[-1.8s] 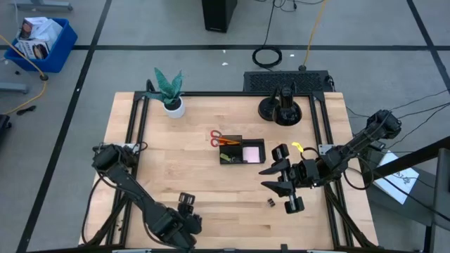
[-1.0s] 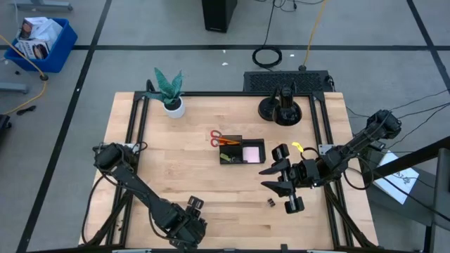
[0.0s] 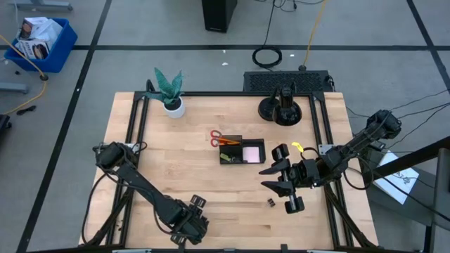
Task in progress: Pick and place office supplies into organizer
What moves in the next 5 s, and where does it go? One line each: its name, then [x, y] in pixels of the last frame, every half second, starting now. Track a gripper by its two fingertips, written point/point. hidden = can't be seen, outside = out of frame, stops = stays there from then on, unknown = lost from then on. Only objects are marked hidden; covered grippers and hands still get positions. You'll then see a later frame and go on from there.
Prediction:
robot's left gripper: [198, 217]/[193, 226] [197, 217]/[193, 225] [195, 215]/[190, 223] [196, 215]/[192, 223] [196, 216]/[193, 220] [196, 214]/[193, 218] [195, 215]/[193, 219] [194, 214]/[191, 218] [194, 214]/[192, 218] [192, 218]/[192, 218] [194, 214]/[194, 214]

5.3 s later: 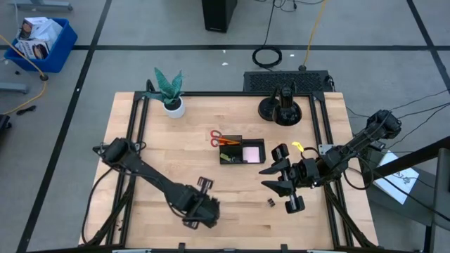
robot's left gripper: [205, 202]/[205, 202] [229, 178]/[229, 178] [235, 165]/[235, 165] [235, 159]/[235, 159] [233, 169]/[233, 169] [247, 166]/[247, 166] [243, 164]/[243, 164] [233, 163]/[233, 163] [233, 158]/[233, 158] stops
robot's right gripper: [262, 181]/[260, 173] [265, 178]/[263, 170] [273, 172]/[270, 164] [277, 169]/[275, 160] [281, 165]/[279, 157] [281, 165]/[279, 157] [279, 167]/[277, 158] stops

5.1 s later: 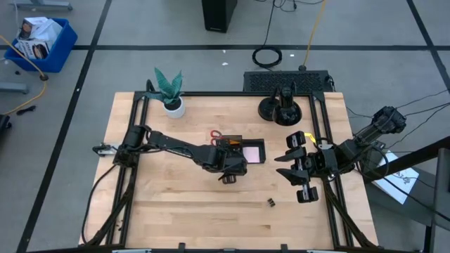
robot's left gripper: [233, 157]/[233, 157] [232, 158]/[232, 158] [232, 159]/[232, 159] [231, 158]/[232, 159] [231, 159]/[232, 160] [231, 157]/[232, 158] [231, 156]/[231, 159] [230, 162]/[231, 166] [243, 174]/[243, 178] [223, 204]/[224, 209] [205, 209]/[207, 214]
robot's right gripper: [277, 168]/[276, 159] [277, 168]/[276, 159] [277, 168]/[276, 160] [277, 168]/[276, 160] [277, 168]/[276, 160] [278, 169]/[276, 160] [278, 169]/[276, 160] [277, 168]/[276, 160] [277, 169]/[275, 160] [288, 183]/[285, 174] [288, 199]/[285, 191]

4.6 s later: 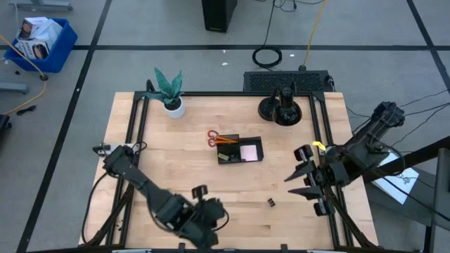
robot's left gripper: [220, 210]/[221, 215] [200, 205]/[202, 210] [177, 195]/[179, 200] [169, 193]/[170, 199] stops
robot's right gripper: [289, 189]/[286, 180] [286, 200]/[283, 192] [274, 214]/[272, 205] [270, 222]/[270, 215] [263, 216]/[265, 211] [265, 211]/[269, 207] [270, 207]/[273, 203] stops

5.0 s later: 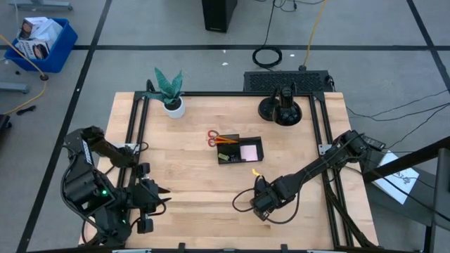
black binder clip: hidden hidden hidden hidden hidden [229, 170] [223, 156] hidden hidden hidden hidden
robot's right gripper: [268, 204]/[271, 200] [270, 205]/[274, 202] [268, 205]/[271, 202] [270, 203]/[270, 203] [266, 199]/[266, 199] [233, 171]/[233, 171] [223, 153]/[223, 153] [223, 169]/[223, 169] [229, 165]/[229, 165] [225, 158]/[225, 158] [224, 158]/[224, 158]

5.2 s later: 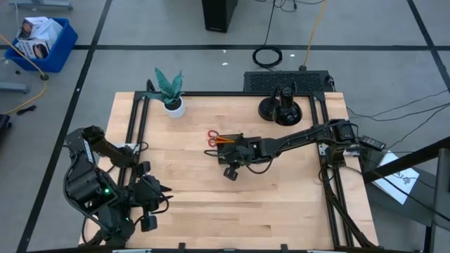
robot's left gripper: [172, 190]/[173, 196] [172, 190]/[173, 196] [172, 190]/[173, 196] [172, 190]/[173, 196] [172, 190]/[173, 196] [172, 190]/[173, 196] [172, 190]/[173, 196] [172, 191]/[173, 197] [174, 195]/[174, 201] [171, 204]/[171, 210] [175, 218]/[175, 224]
robot's right gripper: [225, 158]/[225, 158] [226, 156]/[226, 155] [228, 154]/[228, 154] [226, 155]/[226, 155] [225, 155]/[226, 154] [222, 155]/[222, 153] [222, 173]/[222, 172] [232, 173]/[232, 173] [251, 167]/[251, 167] [274, 160]/[274, 160] [285, 172]/[285, 172]

